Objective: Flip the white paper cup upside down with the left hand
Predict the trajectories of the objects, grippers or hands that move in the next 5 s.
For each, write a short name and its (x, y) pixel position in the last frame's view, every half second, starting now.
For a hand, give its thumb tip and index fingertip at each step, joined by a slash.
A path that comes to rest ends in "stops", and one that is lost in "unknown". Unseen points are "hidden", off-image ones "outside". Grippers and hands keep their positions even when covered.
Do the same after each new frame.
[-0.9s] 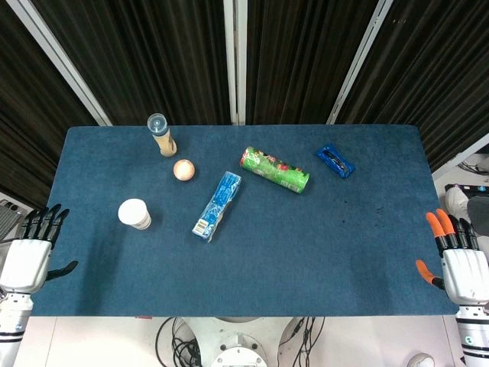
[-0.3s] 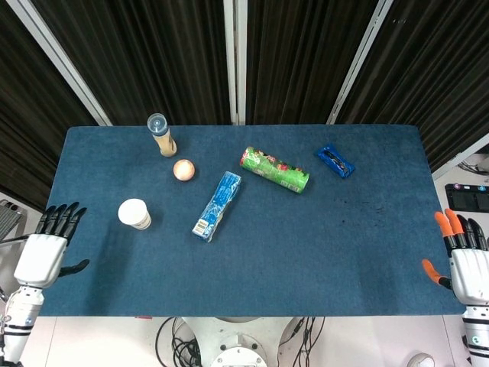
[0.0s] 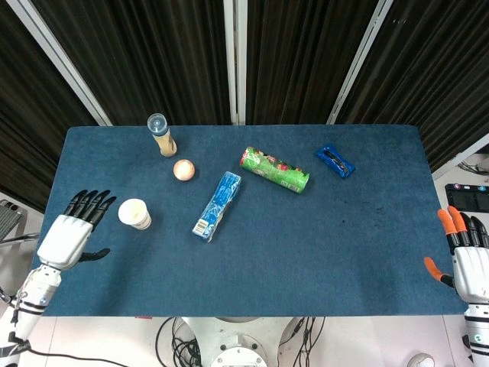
white paper cup: (134, 214) (134, 214) (134, 214) (134, 214) (138, 212) (154, 211) (152, 215) (152, 211) (152, 209) (151, 208) (162, 205)
left robot hand: (109, 250)/(115, 198) (142, 235)/(162, 188) (134, 232)/(155, 187) (131, 230)/(146, 200) (136, 225)/(147, 196) (151, 223)/(157, 197) (146, 229)/(151, 203) (147, 229)/(157, 194) (154, 224)/(170, 190) (154, 219)/(168, 194) (164, 217)/(173, 191)

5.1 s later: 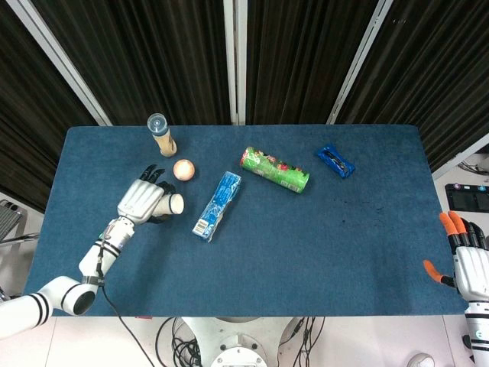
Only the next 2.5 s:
white paper cup: (165, 204) (151, 200) (139, 208) stops
left robot hand: (167, 216)/(174, 190) (156, 210)/(151, 185) (145, 217)/(138, 192) (142, 218)/(136, 187) (129, 218)/(121, 181) (96, 235)/(89, 188)

